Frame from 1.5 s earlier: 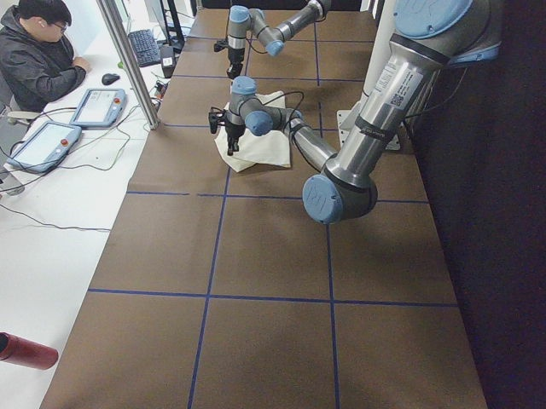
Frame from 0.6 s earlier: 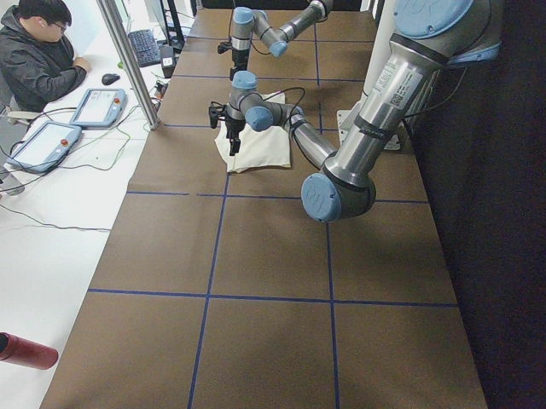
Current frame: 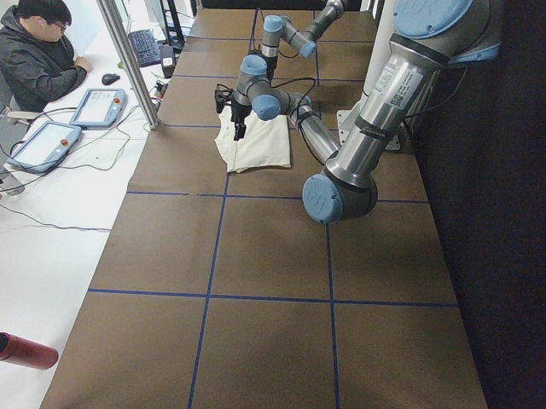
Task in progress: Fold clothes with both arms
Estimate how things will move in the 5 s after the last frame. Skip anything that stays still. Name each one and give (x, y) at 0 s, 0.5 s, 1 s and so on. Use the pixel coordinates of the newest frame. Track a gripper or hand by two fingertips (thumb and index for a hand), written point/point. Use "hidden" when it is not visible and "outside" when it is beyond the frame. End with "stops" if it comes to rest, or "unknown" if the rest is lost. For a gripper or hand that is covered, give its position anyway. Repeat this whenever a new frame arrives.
cream cloth garment: (255, 132) (255, 132) (256, 132) (264, 124) (273, 116) (281, 113) (288, 110) stops
person's hand: (88, 63)/(92, 68) (92, 60)/(97, 63) (97, 58)/(102, 59) (102, 58)/(107, 57) (105, 59)/(111, 57) (102, 64)/(108, 64) (98, 67)/(104, 69) (91, 68)/(96, 71) (84, 67)/(90, 71) (81, 63)/(87, 67) (91, 56)/(95, 59)
robot's left gripper: (236, 140)/(233, 123) (238, 134)/(235, 116) (238, 133)/(236, 115) (238, 133)/(236, 115) (239, 131)/(237, 113) (249, 129)/(246, 111) (287, 133)/(279, 118) (311, 140)/(301, 129) (313, 142)/(305, 133) (312, 144)/(306, 137) (309, 141)/(309, 141)
robot's right gripper: (265, 94)/(269, 87) (274, 98)/(278, 91) (277, 98)/(279, 94) (286, 92)/(286, 92) (313, 80)/(313, 80) (329, 74)/(329, 73) (305, 66)/(308, 62) (288, 56)/(292, 54) stops

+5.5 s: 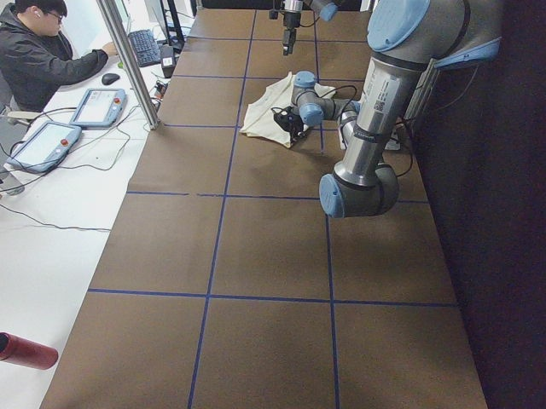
cream cloth garment: (282, 110) (270, 116) (259, 122) (254, 123) stops
person's hand: (113, 48)/(119, 46) (111, 55)/(117, 56) (108, 62)/(114, 66) (108, 61)/(114, 65) (109, 62)/(115, 65) (109, 62)/(115, 65) (110, 63)/(116, 66) (112, 64)/(118, 66) (114, 64)/(121, 67) stops
robot's left gripper: (292, 142)/(292, 142) (249, 140)/(248, 140) (212, 134)/(212, 134) (205, 134)/(205, 134) (204, 140)/(204, 139) (203, 146)/(201, 140) (211, 145)/(206, 129) (227, 137)/(222, 120) (238, 133)/(234, 115) (243, 133)/(239, 115) (244, 134)/(240, 116)
robot's right gripper: (286, 56)/(290, 54) (286, 55)/(290, 53) (285, 56)/(289, 54) (284, 57)/(289, 55) (284, 58)/(288, 55) (284, 58)/(288, 56) (280, 69)/(284, 65) (283, 89)/(285, 80) (288, 108)/(289, 96) (294, 111)/(294, 98) (299, 112)/(299, 99)

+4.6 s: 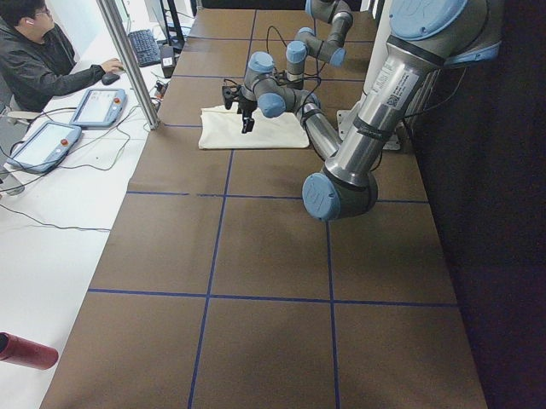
person's hand: (116, 65)/(124, 68) (117, 65)/(125, 68) (118, 65)/(125, 68) (116, 62)/(123, 64) (114, 59)/(120, 60) (111, 58)/(117, 58) (108, 61)/(113, 61) (104, 64)/(110, 65) (100, 66)/(105, 68) (95, 67)/(99, 70) (93, 67)/(97, 70)
robot's left gripper: (243, 133)/(239, 115) (244, 134)/(240, 116) (248, 133)/(243, 116) (251, 133)/(247, 116) (253, 133)/(248, 116) (273, 140)/(264, 124) (306, 145)/(294, 134) (314, 147)/(303, 137) (313, 149)/(303, 140) (311, 148)/(305, 143) (307, 145)/(307, 144)
robot's right gripper: (295, 111)/(295, 98) (300, 112)/(299, 98) (300, 110)/(299, 96) (293, 104)/(292, 90) (287, 94)/(287, 80) (282, 92)/(281, 81) (282, 92)/(280, 82) stops

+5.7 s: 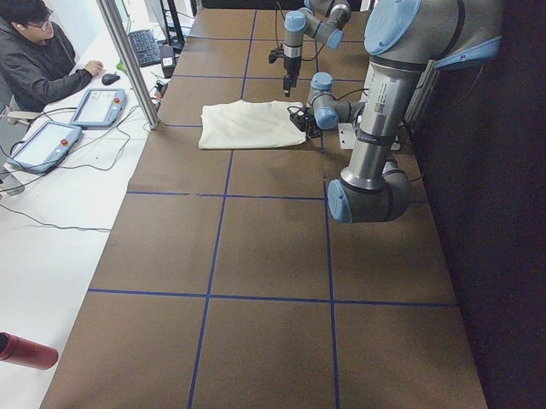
person's hand: (98, 66)/(103, 68) (101, 66)/(106, 68) (104, 66)/(109, 68) (106, 66)/(111, 68) (103, 65)/(109, 68) (96, 63)/(102, 66) (91, 62)/(96, 66) (86, 61)/(91, 66) stops
robot's right gripper: (288, 96)/(294, 87) (298, 106)/(307, 98) (299, 110)/(308, 101) (296, 112)/(305, 104) stops

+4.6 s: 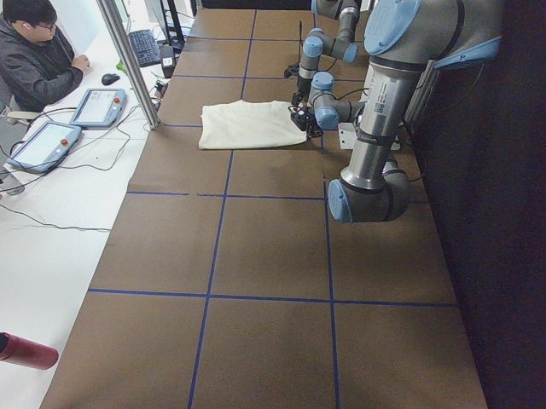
cream cloth garment: (253, 124) (253, 124) (253, 124) (253, 124) (253, 124) (253, 124) (254, 124) (254, 124) (255, 124) (260, 125) (266, 126)
person's hand: (84, 61)/(90, 66) (86, 62)/(91, 66) (89, 62)/(94, 65) (91, 61)/(96, 64) (92, 61)/(97, 64) (92, 61)/(97, 65) (93, 64)/(98, 67) (94, 68)/(99, 71) (94, 73)/(100, 75) stops

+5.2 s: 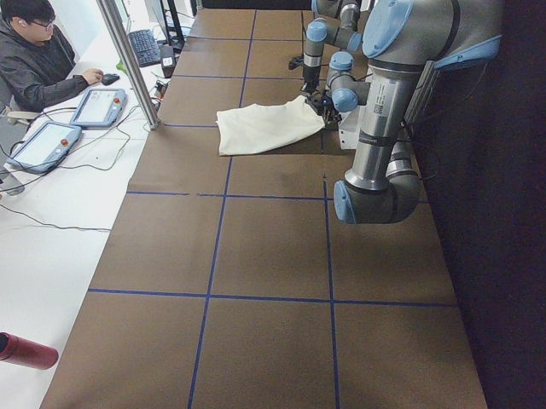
cream cloth garment: (269, 127) (264, 129) (259, 132) (254, 135) stops
person's hand: (97, 74)/(103, 77) (98, 74)/(104, 77) (98, 74)/(104, 77) (98, 74)/(104, 77) (93, 75)/(99, 78) (88, 75)/(94, 79) (83, 76)/(89, 80) (80, 72)/(85, 77) (82, 65)/(88, 69) (89, 58)/(94, 61) (99, 51)/(104, 53)
robot's left gripper: (326, 126)/(325, 125) (329, 119)/(329, 119) (292, 116)/(292, 116) (247, 132)/(247, 132) (231, 143)/(229, 137) (228, 147)/(223, 130) (247, 147)/(243, 128) (260, 145)/(255, 127) (263, 145)/(258, 127) (273, 143)/(270, 125) (291, 138)/(288, 119)
robot's right gripper: (307, 103)/(307, 103) (315, 98)/(315, 98) (282, 95)/(282, 95) (243, 108)/(243, 107) (231, 111)/(235, 109) (221, 100)/(231, 93) (223, 86)/(233, 79) (223, 79)/(233, 71) stops

